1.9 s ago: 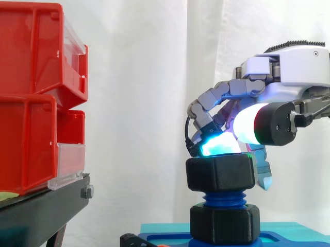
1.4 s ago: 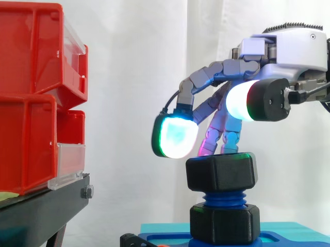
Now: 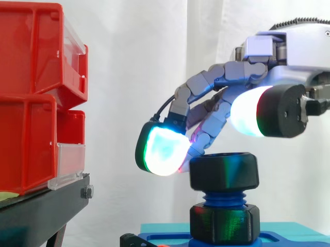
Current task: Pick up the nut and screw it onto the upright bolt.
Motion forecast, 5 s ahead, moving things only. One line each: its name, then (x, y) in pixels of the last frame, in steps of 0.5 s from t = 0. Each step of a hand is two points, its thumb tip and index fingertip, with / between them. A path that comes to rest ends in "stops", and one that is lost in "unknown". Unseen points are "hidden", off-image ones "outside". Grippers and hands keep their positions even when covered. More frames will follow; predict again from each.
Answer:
five-fingered robot hand: (233, 112)/(162, 173) (232, 117)/(175, 174) (231, 122)/(193, 175) (228, 122)/(213, 168) (222, 100)/(194, 149) (223, 88)/(153, 142) (233, 104)/(147, 152) (235, 110)/(155, 160) (241, 121)/(161, 171) (239, 126)/(178, 175) (236, 131)/(199, 178)

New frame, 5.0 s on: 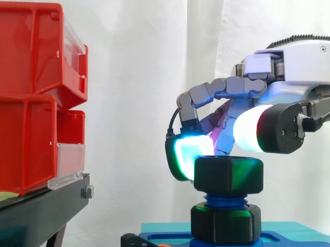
five-fingered robot hand: (236, 131)/(199, 178) (230, 112)/(190, 165) (225, 93)/(181, 152) (223, 89)/(170, 147) (229, 105)/(154, 154) (231, 112)/(154, 161) (235, 118)/(166, 171) (236, 125)/(180, 175) (234, 127)/(198, 175) (232, 125)/(216, 169) (226, 108)/(186, 151)

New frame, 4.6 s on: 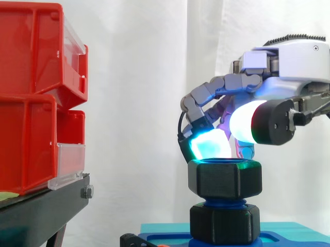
five-fingered robot hand: (232, 124)/(220, 167) (225, 104)/(177, 147) (218, 84)/(135, 126) (225, 98)/(128, 138) (243, 134)/(142, 171) (245, 142)/(157, 184) (245, 147)/(175, 190) (245, 151)/(193, 194) (241, 142)/(203, 187) (233, 115)/(175, 163) (237, 104)/(159, 155)

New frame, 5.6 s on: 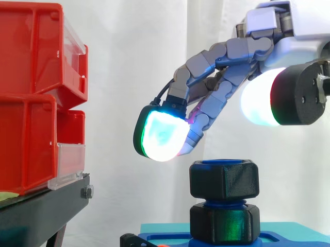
five-fingered robot hand: (243, 100)/(161, 159) (251, 114)/(170, 169) (250, 128)/(185, 173) (240, 98)/(173, 152) (231, 68)/(160, 131) (222, 38)/(147, 111) (235, 54)/(144, 129) (240, 71)/(148, 143) (240, 89)/(157, 154) (242, 104)/(169, 165) (242, 110)/(187, 171)

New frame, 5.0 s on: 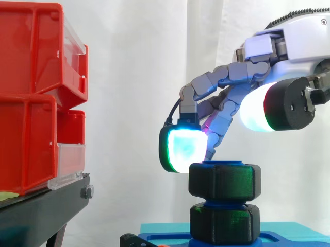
five-fingered robot hand: (242, 110)/(187, 171) (243, 118)/(207, 171) (240, 115)/(212, 169) (234, 94)/(198, 155) (228, 65)/(160, 133) (229, 78)/(148, 138) (237, 107)/(162, 161) (242, 131)/(178, 180) (239, 135)/(205, 180) (228, 109)/(198, 161) (220, 74)/(166, 133)

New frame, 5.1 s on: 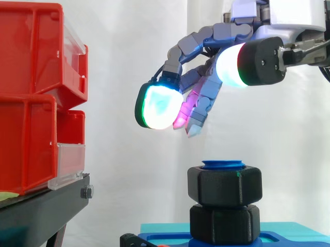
five-fingered robot hand: (219, 67)/(159, 127) (222, 73)/(157, 137) (226, 91)/(163, 156) (230, 109)/(169, 168) (232, 124)/(176, 178) (230, 126)/(192, 175) (227, 125)/(199, 173) (223, 108)/(174, 156) (223, 102)/(153, 150) (227, 111)/(150, 156) (230, 116)/(147, 160)

